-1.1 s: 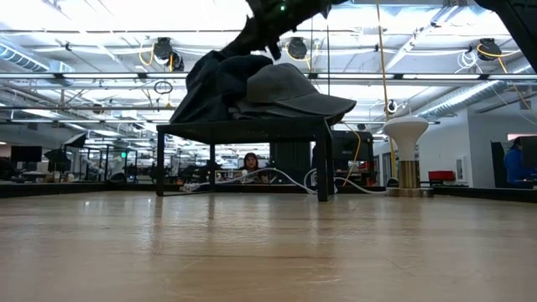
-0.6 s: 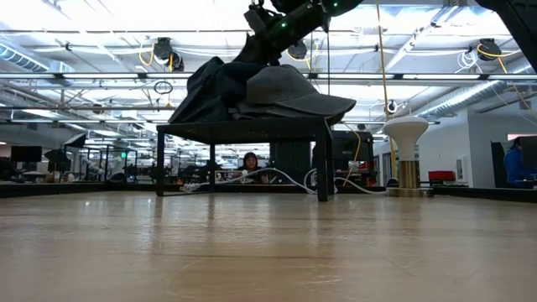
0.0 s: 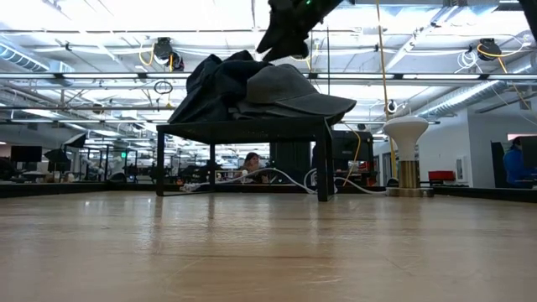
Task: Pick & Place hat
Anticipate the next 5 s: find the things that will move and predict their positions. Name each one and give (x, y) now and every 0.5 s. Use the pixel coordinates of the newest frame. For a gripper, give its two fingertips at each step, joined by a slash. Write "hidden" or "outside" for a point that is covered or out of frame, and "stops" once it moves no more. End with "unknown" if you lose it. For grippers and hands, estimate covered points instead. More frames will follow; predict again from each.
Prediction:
robot's left gripper: outside outside outside outside (180, 42)/(172, 9) (173, 76)/(162, 48) (165, 80)/(150, 51) (149, 79)/(130, 49) (145, 97)/(132, 70) stops
robot's right gripper: (257, 55)/(264, 63) (299, 19)/(305, 29) outside/(334, 7) (376, 46)/(369, 56) (390, 67)/(382, 75) (401, 101)/(392, 108) (409, 96)/(399, 104) (418, 102)/(408, 111) (417, 105)/(409, 113) (416, 99)/(408, 107) (416, 98)/(408, 106)

